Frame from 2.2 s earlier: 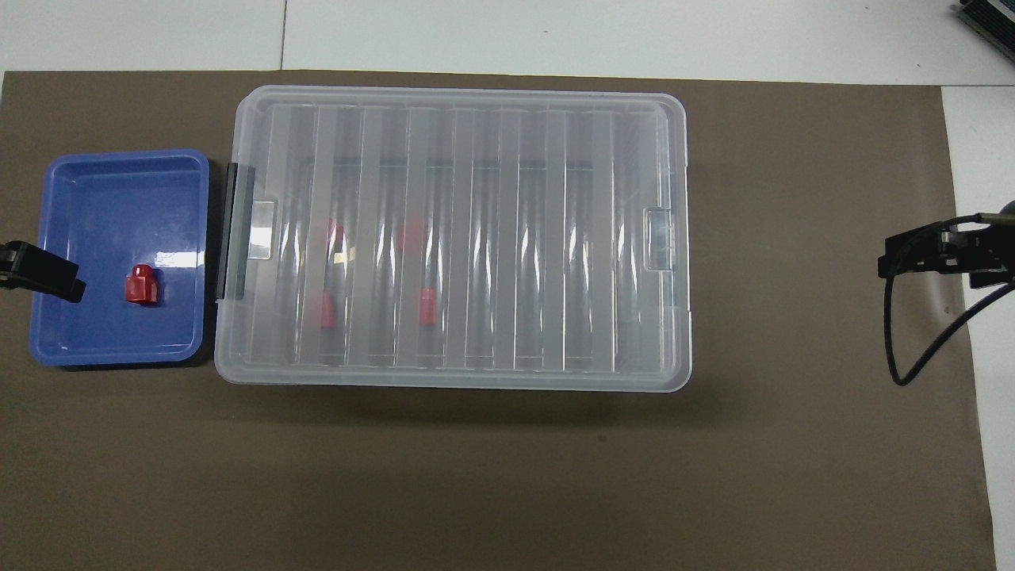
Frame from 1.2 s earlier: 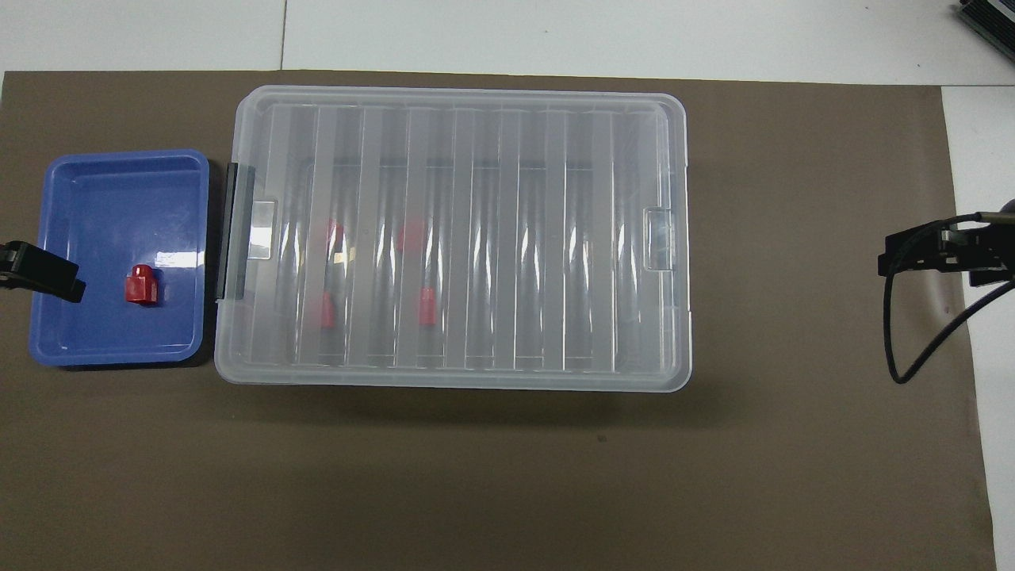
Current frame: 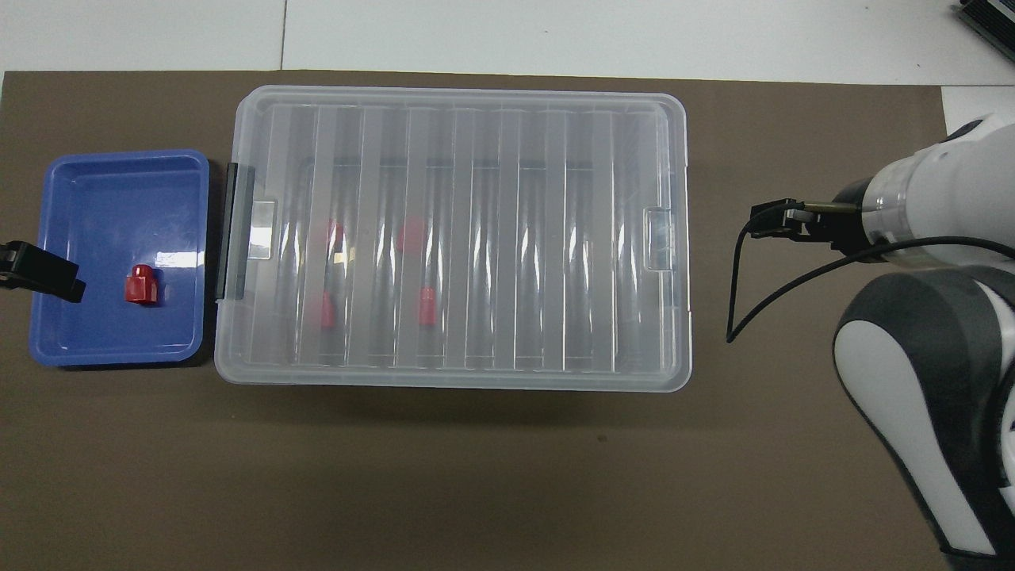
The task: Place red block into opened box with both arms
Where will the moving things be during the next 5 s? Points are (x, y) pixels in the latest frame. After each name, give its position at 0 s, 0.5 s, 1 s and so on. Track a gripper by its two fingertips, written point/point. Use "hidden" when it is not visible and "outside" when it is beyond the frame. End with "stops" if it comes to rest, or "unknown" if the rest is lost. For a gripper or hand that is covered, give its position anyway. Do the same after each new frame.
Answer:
clear ribbed plastic lid: (460, 238) (460, 238) (460, 238) (480, 237) (518, 236) (562, 237) (611, 239) (630, 239) stops
red block: (141, 285) (141, 285) (141, 285) (141, 285) (141, 285) (141, 285) (141, 285) (141, 285) (128, 275) (121, 262) (187, 251)
robot's left gripper: (71, 291)/outside (71, 291)/outside (71, 291)/outside (36, 269)/outside (69, 246)/outside (129, 272)/(65, 277) (156, 283)/(97, 288) (162, 281)/(116, 289) (153, 285)/(133, 288) (128, 254)/(102, 259) (221, 241)/(193, 253)
robot's right gripper: (826, 237)/(753, 226) (745, 227)/(679, 218) (722, 232)/(660, 224) (743, 229)/(680, 227) (792, 217)/(729, 224) (838, 209)/(776, 226) (877, 206)/(820, 234) (889, 206)/(833, 236) (874, 217)/(814, 244) (887, 242)/(811, 246) (943, 259)/(862, 250)

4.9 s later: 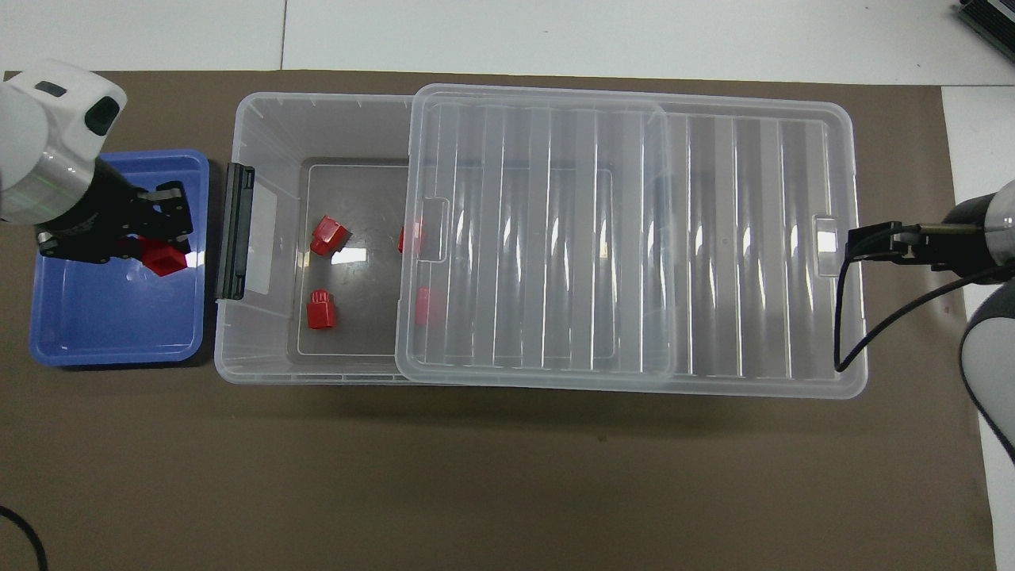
red block: (162, 252) (304, 245) (343, 264) (359, 278) (365, 286) stops
robot's left gripper: (185, 244)/(156, 254) (315, 232)/(292, 246) (356, 258)/(336, 268) (368, 267)/(349, 276) (371, 276)/(352, 283) (373, 281)/(354, 288) (378, 280)/(348, 291) (384, 278)/(339, 294) (368, 270)/(310, 291) (266, 260)/(187, 285) (45, 299)/outside
robot's right gripper: (931, 260)/(851, 252) (985, 256)/(900, 244) (984, 263)/(898, 256) (961, 267)/(876, 262) (952, 268)/(869, 263) (950, 270)/(866, 264) (956, 266)/(871, 261) stops

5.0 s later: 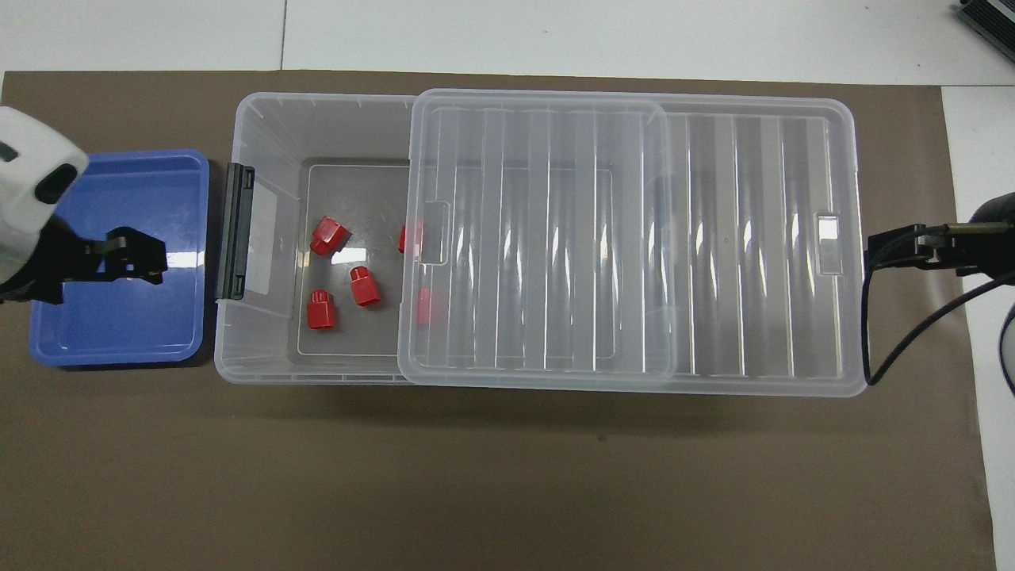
clear ribbed plastic lid: (634, 241) (634, 241) (634, 241) (634, 241) (634, 241) (604, 240) (567, 238) (530, 238) (496, 237) (475, 236) (458, 236)
robot's left gripper: (49, 298)/outside (40, 311)/outside (29, 316)/outside (31, 315)/outside (46, 309)/outside (50, 305)/outside (48, 305)/outside (73, 301)/outside stops
robot's right gripper: (959, 261)/(875, 256) (959, 218)/(897, 215) (919, 177)/(918, 177) (899, 147)/(898, 147) (873, 134)/(872, 134) (831, 131)/(830, 131) (786, 138)/(785, 138) (753, 145)/(752, 145) (716, 156)/(716, 156) (691, 161)/(691, 161) (699, 171)/(699, 171)

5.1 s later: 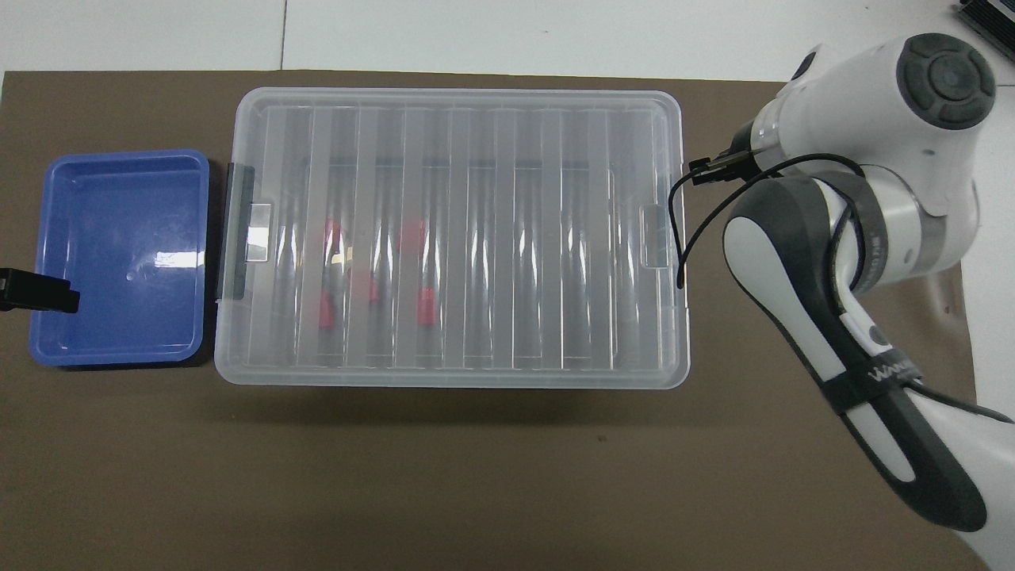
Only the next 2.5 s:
robot's right gripper: (707, 173)/(706, 173) (845, 198)/(806, 198) (915, 239)/(834, 238) (922, 249)/(837, 247) (915, 247)/(829, 246) (938, 249)/(850, 246)

